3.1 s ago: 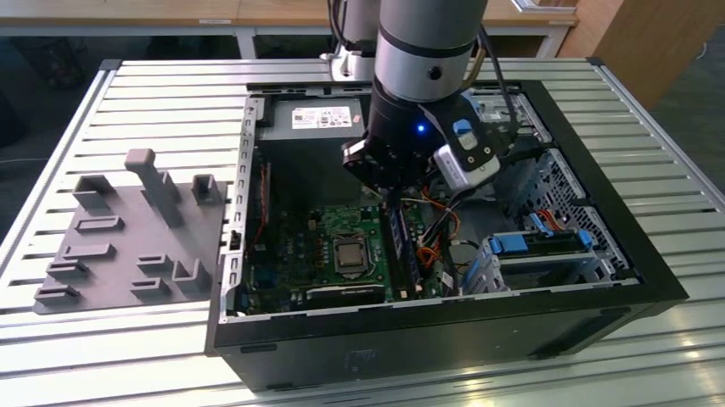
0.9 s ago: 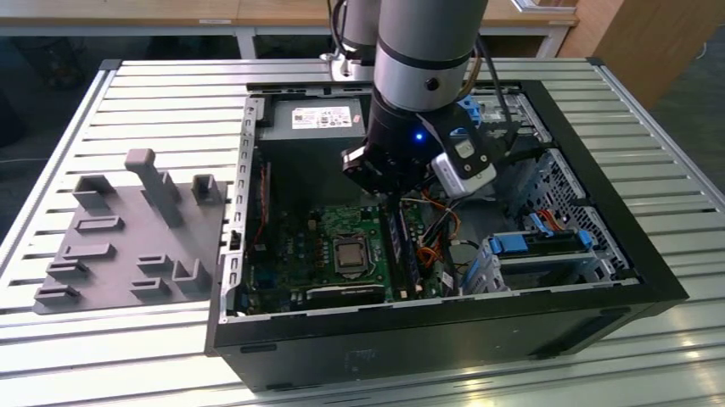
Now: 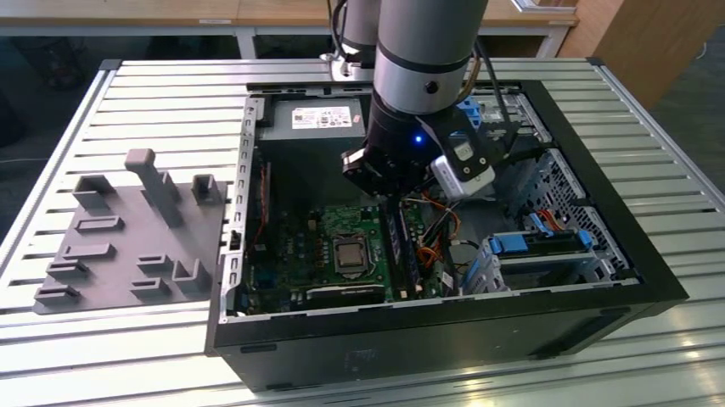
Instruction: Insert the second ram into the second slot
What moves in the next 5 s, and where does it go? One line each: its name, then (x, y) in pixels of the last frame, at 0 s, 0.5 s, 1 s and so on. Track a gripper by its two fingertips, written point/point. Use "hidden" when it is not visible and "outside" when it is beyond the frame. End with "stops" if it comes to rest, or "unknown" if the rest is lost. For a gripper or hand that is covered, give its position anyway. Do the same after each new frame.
gripper: (393, 208)/(392, 208) (392, 209)/(391, 209) (392, 213)/(390, 213) (391, 216)/(390, 216) (391, 219)/(390, 219) (392, 221)/(390, 221) stops

